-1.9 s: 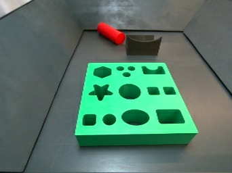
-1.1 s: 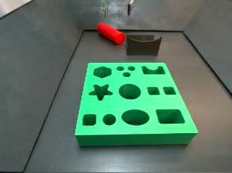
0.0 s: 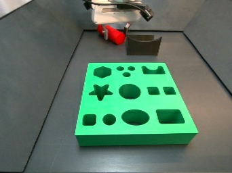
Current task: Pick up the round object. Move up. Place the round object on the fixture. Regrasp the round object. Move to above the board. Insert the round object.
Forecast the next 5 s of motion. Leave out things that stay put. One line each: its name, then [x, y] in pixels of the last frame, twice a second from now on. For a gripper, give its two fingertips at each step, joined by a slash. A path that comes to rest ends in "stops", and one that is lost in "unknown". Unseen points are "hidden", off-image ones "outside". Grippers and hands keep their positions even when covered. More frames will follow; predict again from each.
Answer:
red cylinder: [111, 33] [111, 33] [111, 34] [112, 34] [112, 28] [112, 21] [113, 10] [113, 0] hidden [130, 0] [136, 3]
gripper: [125, 37]/[108, 39] [124, 39]/[108, 41] [120, 40]/[112, 41] [121, 39]/[114, 40] [121, 36]/[113, 37] [121, 27]/[113, 28] [122, 15]/[114, 16] [122, 1]/[113, 1] outside outside [145, 7]/[133, 8]

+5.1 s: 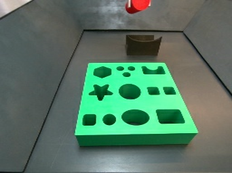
red cylinder: [138, 4] [145, 8] [145, 10] [144, 18] [143, 34] stops
gripper: [147, 7]/[135, 8] [155, 7]/[143, 8] [156, 7]/[143, 7] [154, 18]/[142, 18] [152, 35]/[141, 35] [156, 40]/[136, 40] [161, 26]/[136, 26] [165, 8]/[138, 7] outside outside outside

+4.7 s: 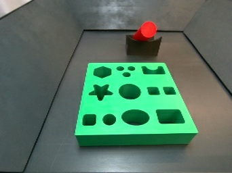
red cylinder: [144, 34] [144, 34] [144, 34] [144, 34] [144, 34] [144, 34] [144, 34] [144, 33] [148, 17] [146, 8] [143, 1]
gripper: outside outside outside outside outside [164, 5]/[138, 3] [160, 24]/[136, 25] [152, 35]/[142, 36] [156, 17]/[145, 17] outside outside

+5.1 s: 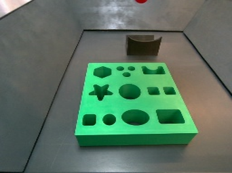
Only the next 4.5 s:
red cylinder: [142, 0] [129, 0] [124, 2] [119, 4] [128, 31] [135, 54] [136, 61] [135, 62] [134, 69] [132, 81]
gripper: outside outside outside outside [149, 15]/[124, 13] [150, 41]/[128, 39] [149, 48]/[130, 46] [149, 49]/[129, 47] [147, 59]/[128, 57] [144, 73]/[126, 71]

